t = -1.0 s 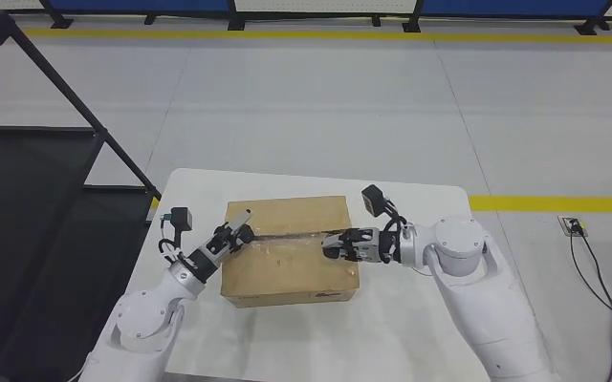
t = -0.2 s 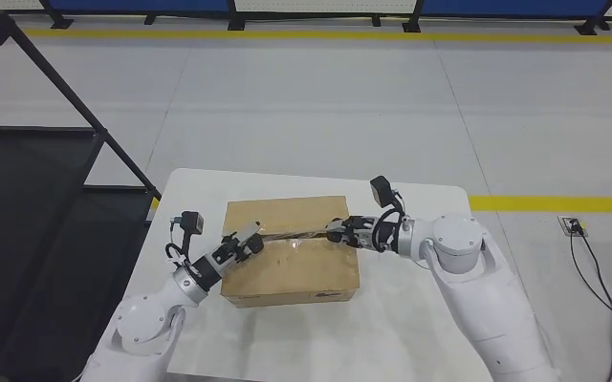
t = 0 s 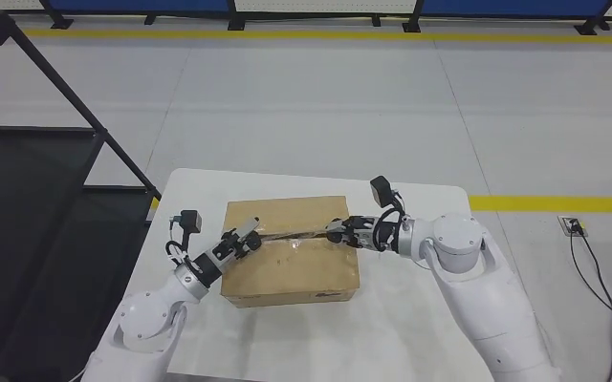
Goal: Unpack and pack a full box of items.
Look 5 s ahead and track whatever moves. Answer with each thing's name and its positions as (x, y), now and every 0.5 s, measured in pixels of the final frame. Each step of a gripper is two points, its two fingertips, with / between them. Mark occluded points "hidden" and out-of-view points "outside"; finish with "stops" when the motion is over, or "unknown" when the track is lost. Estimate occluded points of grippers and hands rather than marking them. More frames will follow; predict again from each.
robot's left gripper: (254, 235)/(255, 219) (254, 231)/(255, 212) (248, 228)/(245, 211) (225, 228)/(212, 210) (219, 232)/(203, 213) (216, 239)/(201, 221) (204, 241)/(184, 223) (203, 241)/(182, 223) (201, 241)/(179, 224) (199, 243)/(177, 226) (203, 242)/(182, 225)
robot's right gripper: (325, 226)/(325, 227) (322, 215)/(334, 238) (343, 206)/(351, 221) (307, 235)/(325, 234) (295, 227)/(312, 224) (281, 237)/(303, 235) (261, 221)/(284, 233) (257, 215)/(285, 227) (240, 227)/(272, 234) (237, 227)/(271, 238) (271, 232)/(278, 235)

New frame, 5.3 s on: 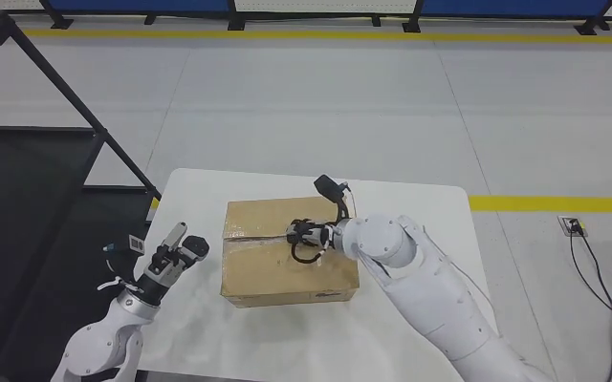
robot's left gripper: (203, 241)/(181, 224) (203, 238)/(181, 220) (203, 237)/(182, 219) (203, 237)/(182, 219) (197, 237)/(174, 219) (194, 239)/(170, 221) (187, 242)/(160, 225) (183, 244)/(154, 227) (179, 246)/(147, 229) (176, 242)/(145, 225) (180, 235)/(153, 216)
robot's right gripper: (285, 228)/(286, 229) (305, 225)/(306, 226) (326, 226)/(327, 226) (337, 219)/(337, 219) (323, 224)/(324, 224) (294, 225)/(294, 226) (273, 232)/(274, 233) (245, 239)/(246, 239) (226, 240)/(226, 241) (242, 213)/(243, 213) (354, 231)/(359, 238)

